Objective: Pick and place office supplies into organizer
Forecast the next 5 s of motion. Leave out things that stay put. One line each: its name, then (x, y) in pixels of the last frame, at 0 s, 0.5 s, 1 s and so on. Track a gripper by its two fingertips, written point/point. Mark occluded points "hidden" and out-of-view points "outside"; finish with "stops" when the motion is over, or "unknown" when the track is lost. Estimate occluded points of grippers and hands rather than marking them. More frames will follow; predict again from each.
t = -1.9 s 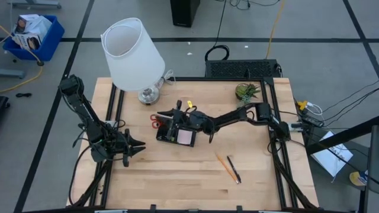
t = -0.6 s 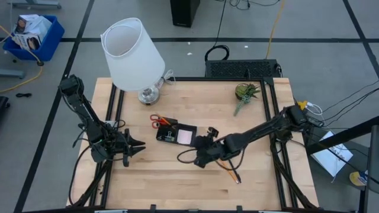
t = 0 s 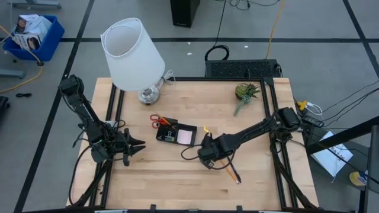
orange pencil: (227, 168) (227, 168) (227, 168) hidden hidden hidden hidden (171, 121) (170, 121) stops
black pen: (234, 169) (234, 169) (234, 169) (236, 167) (238, 164) stops
robot's right gripper: (213, 153)/(215, 149) (219, 156)/(222, 153) (219, 157)/(221, 154) (218, 154)/(218, 154) (202, 151)/(202, 150) (180, 139)/(181, 139) (171, 118)/(172, 118) (168, 112)/(169, 111) (168, 117)/(168, 117) (168, 121)/(169, 120) (175, 135)/(176, 129)

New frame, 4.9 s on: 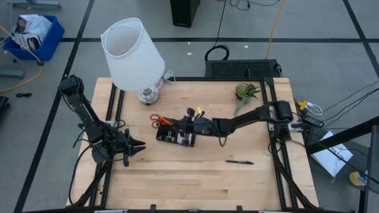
black pen: (240, 162) (240, 162) (240, 162) (240, 162) (240, 162) hidden hidden (176, 128) (169, 121) (167, 121) (166, 121)
robot's right gripper: (172, 129)/(173, 123) (204, 158)/(205, 153) (227, 162)/(229, 157) (231, 164)/(232, 159) (230, 162)/(230, 159) (215, 159)/(216, 158) (186, 147)/(186, 146) (176, 128)/(176, 127) (163, 121)/(163, 119) (168, 120)/(168, 118) (168, 128)/(168, 121)

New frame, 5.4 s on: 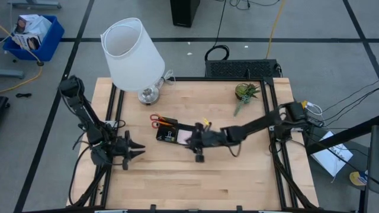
robot's left gripper: (146, 146)/(146, 150) (144, 148)/(143, 152) (151, 146)/(150, 150) (158, 130)/(158, 134) (153, 125)/(152, 129) (148, 124)/(148, 128) stops
robot's right gripper: (183, 146)/(183, 140) (207, 161)/(206, 155) (218, 161)/(217, 156) (227, 150)/(226, 145) (235, 147)/(233, 142) (239, 145)/(238, 140) (243, 141)/(242, 135) (240, 140)/(239, 135) (240, 140)/(239, 135) (244, 136)/(242, 131) (244, 136)/(242, 131)

